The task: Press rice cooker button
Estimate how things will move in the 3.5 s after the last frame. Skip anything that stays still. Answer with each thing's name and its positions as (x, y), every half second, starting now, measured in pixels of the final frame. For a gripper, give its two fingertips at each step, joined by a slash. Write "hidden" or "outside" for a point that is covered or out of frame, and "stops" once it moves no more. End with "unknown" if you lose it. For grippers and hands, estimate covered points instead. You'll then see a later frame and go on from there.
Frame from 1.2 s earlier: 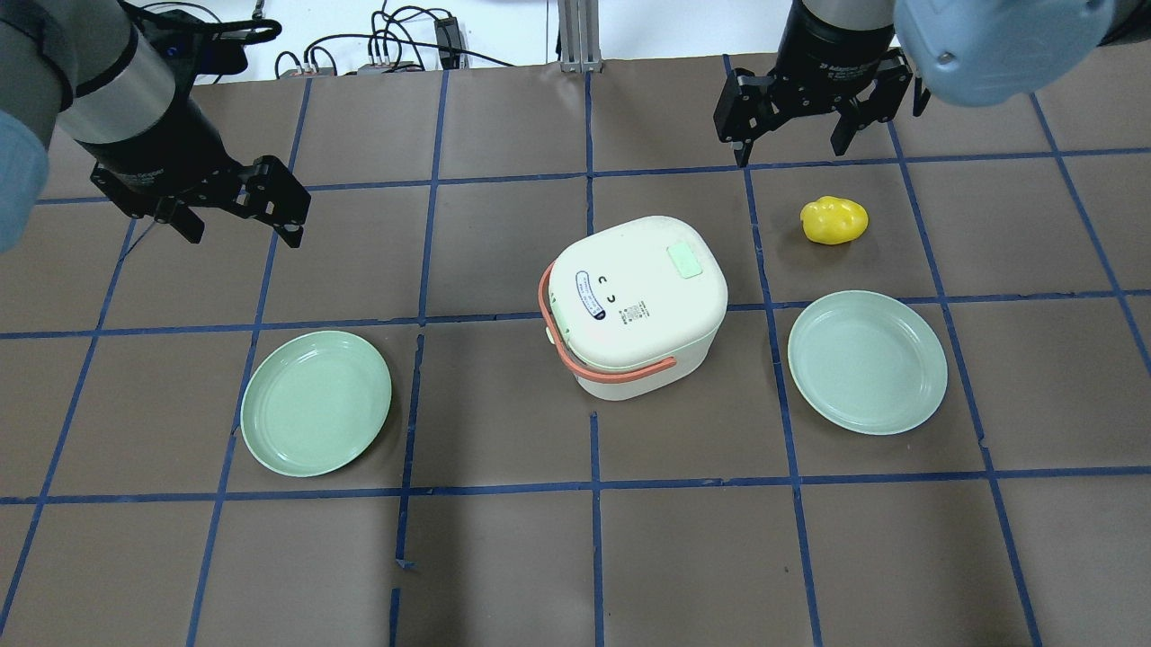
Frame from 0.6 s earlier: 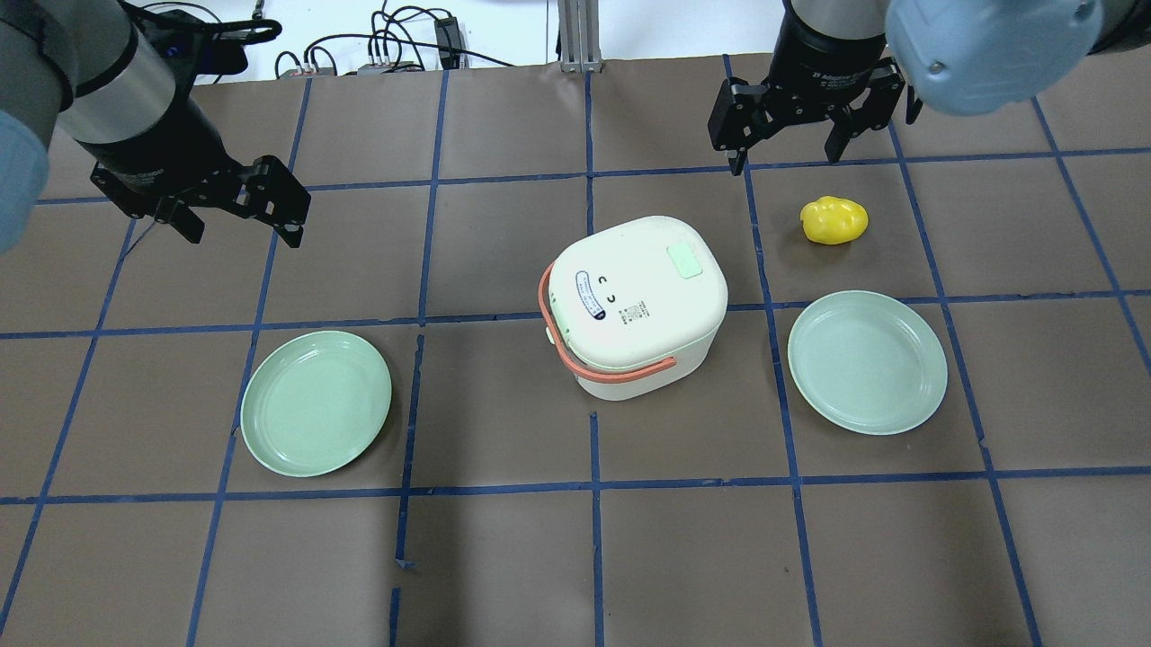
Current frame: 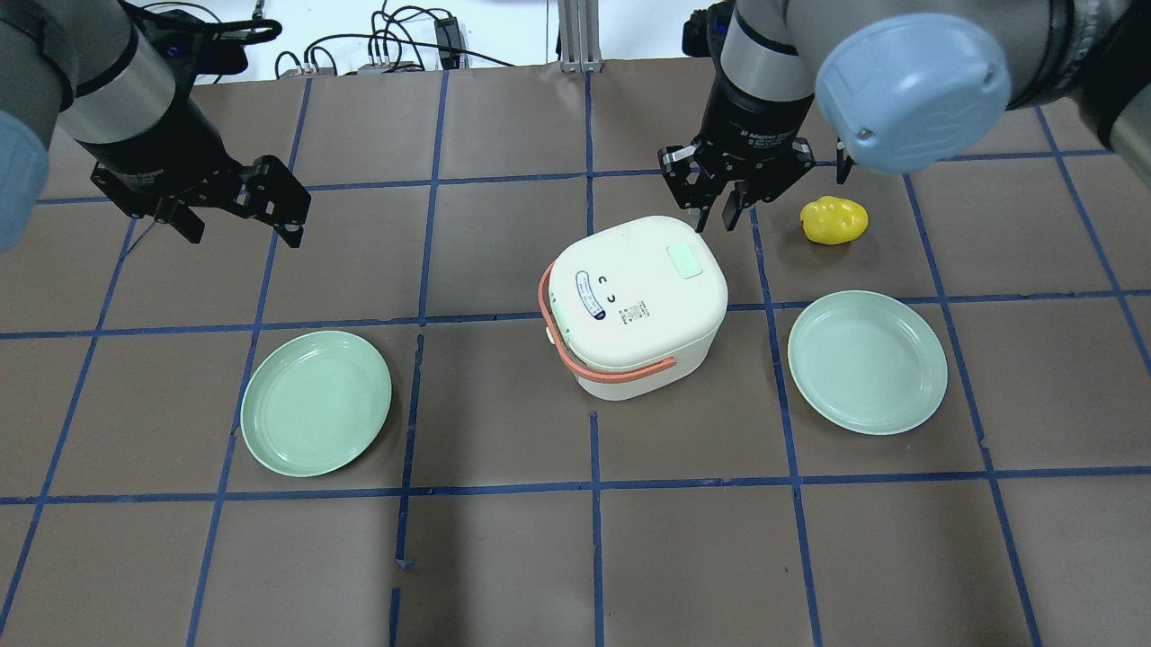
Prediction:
robot's right gripper: (693, 224)/(731, 221) (696, 246)/(696, 246) (691, 251)/(691, 251) (690, 259)/(690, 259) (689, 260)/(689, 260) (689, 247)/(692, 247) (720, 156)/(788, 146) (760, 141)/(851, 126)

